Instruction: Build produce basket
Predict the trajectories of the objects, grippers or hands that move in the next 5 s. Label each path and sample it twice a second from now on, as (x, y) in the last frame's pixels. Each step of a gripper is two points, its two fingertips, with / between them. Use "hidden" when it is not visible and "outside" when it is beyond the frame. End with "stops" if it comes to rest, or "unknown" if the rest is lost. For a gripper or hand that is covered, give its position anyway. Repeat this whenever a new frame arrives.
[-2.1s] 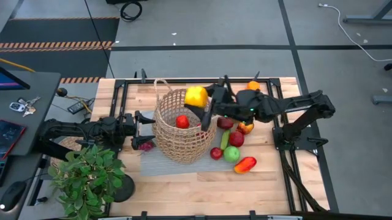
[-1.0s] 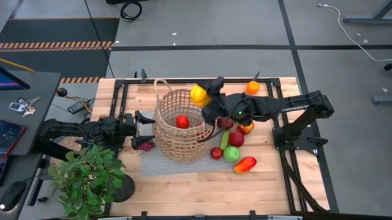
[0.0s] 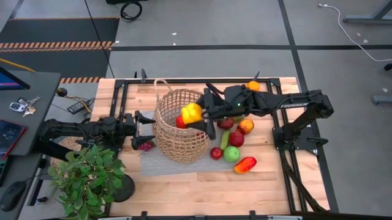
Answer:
yellow bell pepper: (192, 114) (191, 103) (191, 101) (187, 97) (181, 98) (175, 118) (174, 121) (173, 123) (172, 125) stops
robot's right gripper: (186, 125)/(186, 109) (183, 114)/(183, 99) (183, 111)/(182, 97) (175, 99)/(184, 87) (178, 102)/(183, 89) (175, 127)/(175, 113) (176, 130)/(175, 117) (176, 127)/(176, 111) (178, 105)/(183, 88) (206, 97)/(216, 83) (213, 149)/(218, 133)

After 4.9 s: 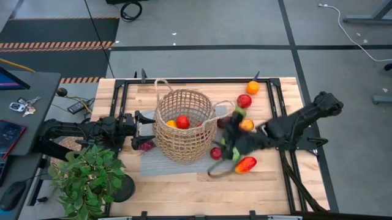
small red apple: (216, 153) (216, 153) hidden hidden hidden (205, 142) (202, 114) (203, 101) (204, 92) (205, 83) (205, 80)
robot's right gripper: (212, 142)/(217, 125) (214, 161)/(219, 146) (209, 162)/(215, 148) (213, 161)/(217, 148) (210, 160)/(213, 149) (197, 150)/(199, 135) (193, 121)/(197, 105) (194, 105)/(200, 92) (193, 101)/(201, 87) (196, 79)/(204, 75) (198, 75)/(204, 75)

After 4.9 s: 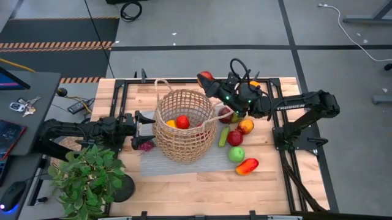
small red apple: (205, 79) (204, 81) (202, 87) (197, 105) (192, 115) stops
robot's right gripper: (198, 75)/(203, 75) (195, 80)/(202, 74) (191, 93)/(198, 81) (192, 96)/(199, 81) (190, 97)/(195, 81) (208, 76)/(220, 66) (200, 91)/(208, 80) (213, 95)/(220, 84) (228, 104)/(235, 94) (236, 131)/(243, 121) (228, 162)/(229, 149)

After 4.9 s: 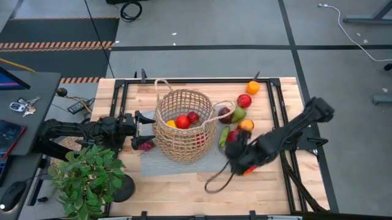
robot's right gripper: (229, 159)/(232, 145) (223, 160)/(218, 148) (224, 153)/(214, 145) (229, 151)/(220, 142) (228, 150)/(221, 141) (226, 149)/(218, 141) (227, 146)/(218, 137) (223, 147)/(216, 137) (229, 148)/(225, 136) (237, 155)/(236, 142) (241, 156)/(247, 141)

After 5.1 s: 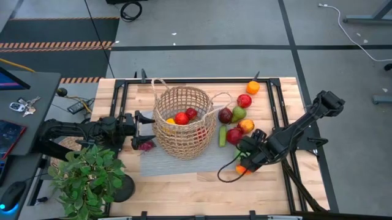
green apple: (243, 153) (242, 153) (241, 153) (241, 153) (240, 153) (240, 153) (240, 153) (237, 152) (233, 151) (230, 151) (228, 149)
robot's right gripper: (240, 157)/(247, 142) (237, 160)/(244, 147) (236, 161)/(243, 149) (237, 161)/(243, 149) (237, 161)/(243, 149) (237, 161)/(243, 149) (235, 159)/(241, 147) (234, 158)/(240, 147) (230, 159)/(235, 147) (225, 156)/(229, 143) (225, 156)/(229, 143)

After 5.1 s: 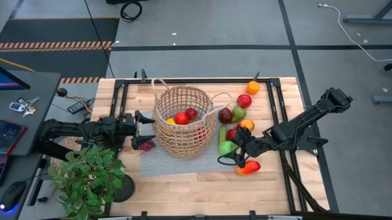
green apple: (228, 149) (228, 149) (227, 149) (224, 150) (219, 144) (218, 121) (215, 111) (212, 111) (213, 109) (215, 105) (217, 97)
robot's right gripper: (225, 156)/(229, 143) (225, 156)/(229, 143) (224, 156)/(228, 143) (223, 157)/(224, 143) (218, 156)/(216, 139) (217, 125)/(223, 106) (209, 121)/(218, 103) (208, 119)/(217, 104) (210, 115)/(217, 103) (209, 114)/(218, 99) (210, 103)/(223, 89)

